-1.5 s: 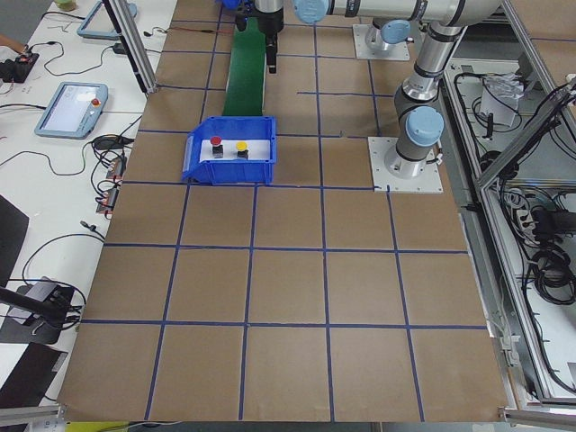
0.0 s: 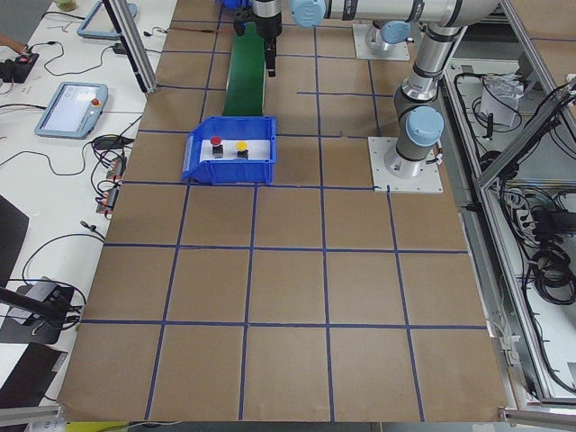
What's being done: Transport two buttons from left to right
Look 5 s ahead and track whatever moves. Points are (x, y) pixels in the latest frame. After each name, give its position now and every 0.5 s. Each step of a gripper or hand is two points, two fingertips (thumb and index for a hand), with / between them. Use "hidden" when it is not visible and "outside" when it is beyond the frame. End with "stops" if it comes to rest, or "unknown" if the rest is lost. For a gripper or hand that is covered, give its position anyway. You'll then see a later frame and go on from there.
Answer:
yellow push button: (242, 150) (242, 150) (242, 150) (242, 150) (242, 150) (242, 150) (241, 137) (240, 121) (239, 99) stops
robot's left gripper: (272, 77)/(273, 60) (253, 101)/(255, 82) (233, 137)/(237, 116) (236, 149)/(240, 128) (237, 156)/(241, 137) (241, 157)/(243, 143) (238, 151)/(239, 144) (238, 134)/(239, 127) (236, 104)/(239, 97) (233, 93)/(239, 88) (229, 96)/(236, 93)

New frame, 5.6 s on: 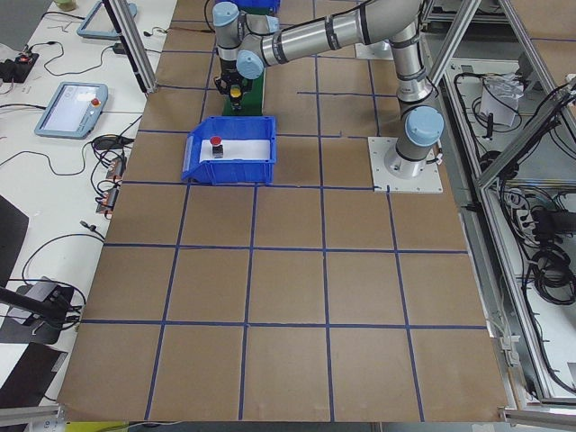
red push button: (217, 147) (217, 147) (217, 147) (217, 147) (217, 147) (217, 147) (217, 147) (217, 147) (217, 147) (220, 138) (224, 119)
robot's left gripper: (231, 102)/(240, 100) (232, 103)/(241, 102) (226, 101)/(244, 98) (218, 91)/(238, 84) (206, 111)/(220, 98) (205, 142)/(213, 124) (209, 151)/(209, 132) (215, 155)/(211, 137) (218, 156)/(214, 144) (216, 151)/(214, 144) (220, 138)/(219, 131)

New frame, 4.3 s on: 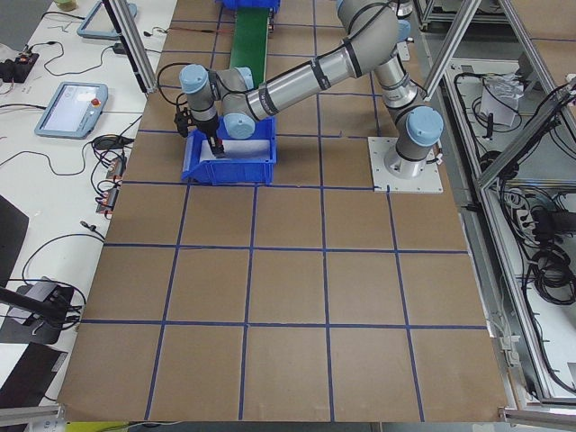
yellow push button: hidden hidden (238, 77) hidden hidden hidden hidden hidden hidden hidden (241, 60)
red push button: (218, 147) (222, 128) (227, 109) (231, 96) (237, 89) (238, 92) (238, 96) (240, 96) (241, 95) (242, 92) (242, 90)
robot's left gripper: (217, 154)/(215, 147) (217, 145)/(215, 138) (223, 125)/(222, 118) (228, 97)/(232, 91) (232, 91)/(239, 88) (234, 96)/(242, 94) (234, 99)/(242, 98) (234, 98)/(244, 97) (227, 86)/(249, 81) (231, 84)/(249, 72) (253, 87)/(261, 69)
robot's right gripper: outside outside outside outside (261, 2)/outside (259, 6)/outside (259, 12)/(243, 4) (259, 14)/(240, 9) (258, 19)/(239, 16) (258, 23)/(239, 21) (258, 24)/(239, 22)

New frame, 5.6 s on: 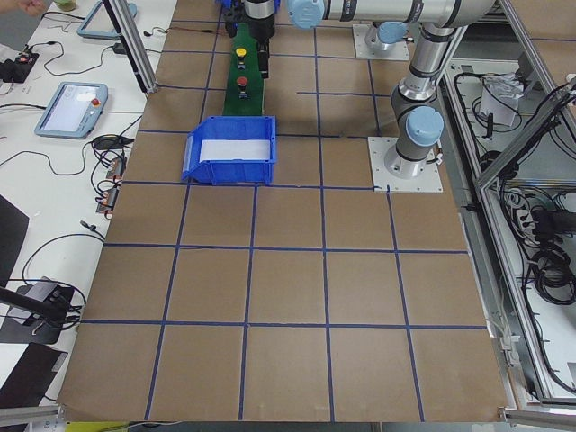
yellow push button: (241, 58) (242, 56) (242, 54) (242, 52) (242, 50) (242, 48) (243, 46) (243, 45) (243, 43) stops
red push button: (242, 87) (242, 85) (243, 83) (243, 81) (243, 78) (243, 77) (243, 75) (244, 73) (244, 71) stops
human hand: (33, 14)/(43, 10) (23, 33)/(32, 29) (14, 51)/(21, 48) (16, 55)/(22, 53) (24, 50)/(29, 50) (23, 48)/(29, 48) (18, 39)/(25, 39) (13, 29)/(21, 30) (17, 37)/(24, 37) (24, 52)/(30, 51) (24, 52)/(29, 52)

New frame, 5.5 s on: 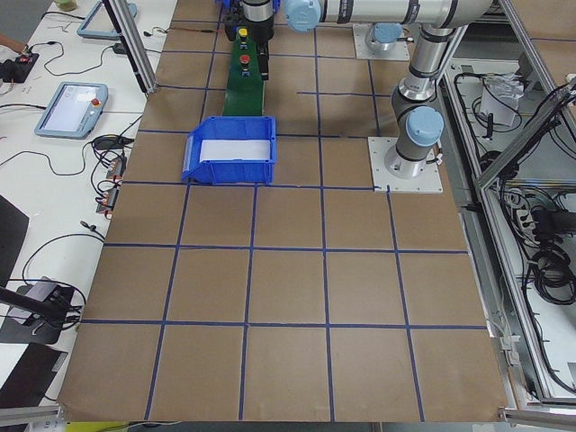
yellow push button: (243, 38) (243, 36) (244, 35) (244, 33) (244, 32) (244, 30) (244, 29) (245, 27) (245, 26) hidden hidden
red push button: (245, 65) (245, 63) (245, 62) (245, 59) (246, 57) (246, 55) (246, 53) (246, 52) (247, 50) stops

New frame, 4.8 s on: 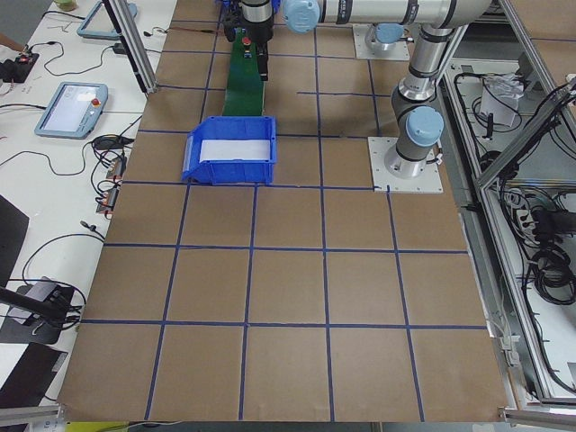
robot's right gripper: (253, 27)/(239, 26) (247, 17)/(240, 17) outside outside outside outside outside outside (254, 8)/(235, 6) (254, 17)/(235, 14) (254, 21)/(235, 19)

